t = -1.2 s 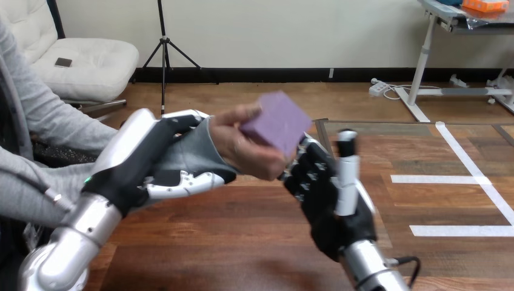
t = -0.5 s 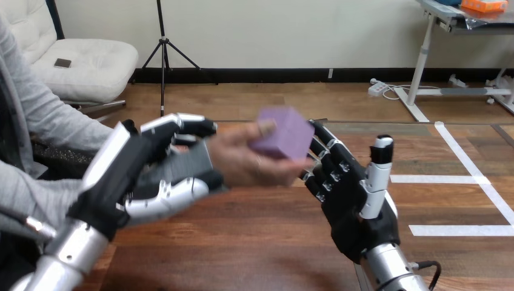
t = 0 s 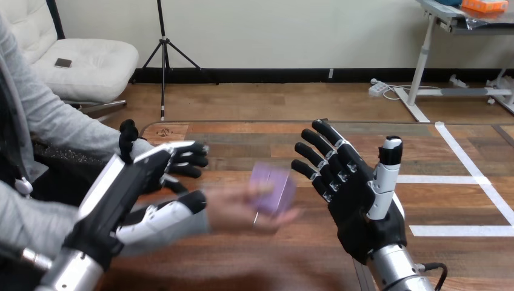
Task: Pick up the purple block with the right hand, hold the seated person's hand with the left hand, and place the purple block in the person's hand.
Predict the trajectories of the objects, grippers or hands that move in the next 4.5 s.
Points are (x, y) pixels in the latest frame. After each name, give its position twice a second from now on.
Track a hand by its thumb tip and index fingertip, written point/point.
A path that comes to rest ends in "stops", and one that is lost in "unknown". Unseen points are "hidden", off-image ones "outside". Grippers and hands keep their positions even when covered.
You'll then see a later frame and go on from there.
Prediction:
purple block: (271, 190) (235, 224) (214, 211) (208, 202) stops
left robot hand: (202, 199)/(206, 150) (184, 196)/(198, 159) (164, 196)/(193, 160) (143, 193)/(183, 153) (141, 194)/(186, 154) (147, 197)/(195, 166) (158, 207)/(202, 178) (173, 207)/(218, 180) (175, 212)/(218, 185) (171, 215)/(214, 189)
right robot hand: (393, 140)/(316, 123) (399, 143)/(321, 126) (400, 155)/(324, 139) (404, 163)/(329, 149) (408, 170)/(332, 156) (408, 176)/(330, 163) (407, 183)/(331, 170) (410, 192)/(334, 175) (411, 196)/(337, 176) (410, 196)/(337, 174)
person's right hand: (271, 187)/(296, 211) (242, 223)/(260, 245) (212, 205)/(238, 228) (203, 193)/(232, 215) (204, 190)/(233, 211) (204, 191)/(233, 212) (202, 191)/(232, 212) (200, 192)/(229, 213) stops

